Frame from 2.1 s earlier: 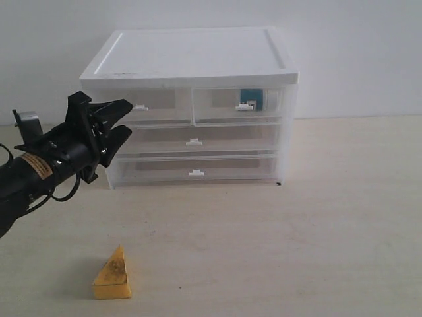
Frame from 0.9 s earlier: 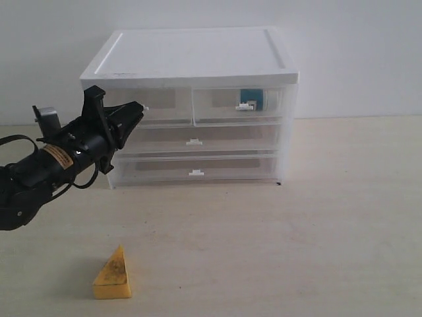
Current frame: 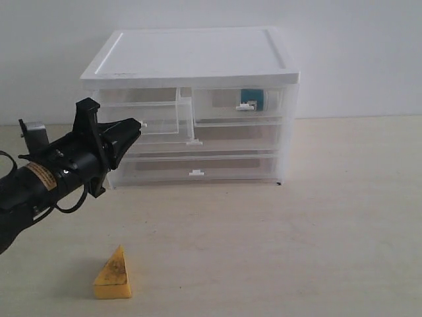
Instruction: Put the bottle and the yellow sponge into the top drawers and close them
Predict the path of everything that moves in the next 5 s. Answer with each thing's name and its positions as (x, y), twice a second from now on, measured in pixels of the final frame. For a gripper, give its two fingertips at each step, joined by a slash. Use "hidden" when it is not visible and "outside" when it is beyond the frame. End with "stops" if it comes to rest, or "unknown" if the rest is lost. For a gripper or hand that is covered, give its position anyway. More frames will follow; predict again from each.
small clear plastic drawer: (141, 116) (138, 130) (135, 142) (133, 153) stops
robot's left gripper: (140, 128)/(140, 125) (134, 152)/(135, 149) (129, 175)/(129, 172) (137, 208)/(142, 183) (162, 223)/(162, 222) (119, 92)/(120, 93) outside outside outside (85, 285)/(112, 295) (100, 272)/(144, 285)

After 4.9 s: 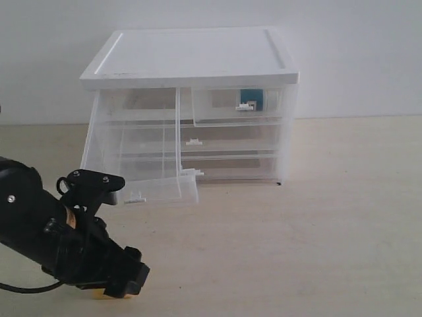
yellow wedge sponge: (113, 277) (110, 284) (108, 292) (93, 271) (79, 231) (100, 137) (119, 140) (131, 144) (125, 160) (117, 182) (117, 182)
robot's left gripper: (95, 272)/(139, 286) (109, 267)/(152, 279) (109, 276)/(132, 284) (83, 273)/(107, 282) (66, 211)/(93, 218) (96, 115)/(122, 121) (123, 123)/(145, 130) (126, 128)/(147, 133) (122, 124)/(150, 130) (98, 87)/(102, 87) (108, 229)/(110, 231)

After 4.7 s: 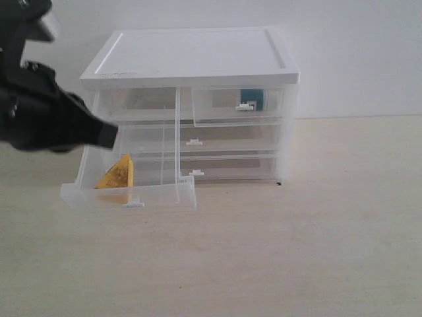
yellow wedge sponge: (117, 182) (117, 182) (117, 182) hidden hidden (113, 137) (113, 137) (114, 135) (116, 127) (117, 123) hidden
small clear plastic drawer: (132, 156) (132, 156) (131, 151) (130, 141) (129, 131) (129, 131) (130, 130) (131, 128) (134, 121) (138, 115) (141, 110)
robot's left gripper: (101, 128)/(103, 128) (123, 251)/(125, 254) (128, 206)/(130, 208) (122, 169)/(124, 170) (121, 123)/(122, 125) (117, 99)/(119, 101) (119, 150)/(121, 152) (123, 162)/(126, 163) (122, 154)/(125, 155) (121, 119)/(124, 120) (152, 102)/(155, 103)

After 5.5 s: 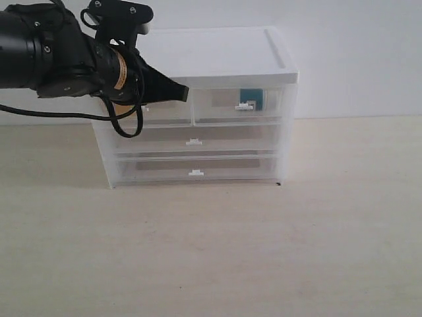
robot's left gripper: (149, 88)/(151, 89) (128, 86)/(131, 86) (46, 94)/(48, 94) outside outside stops

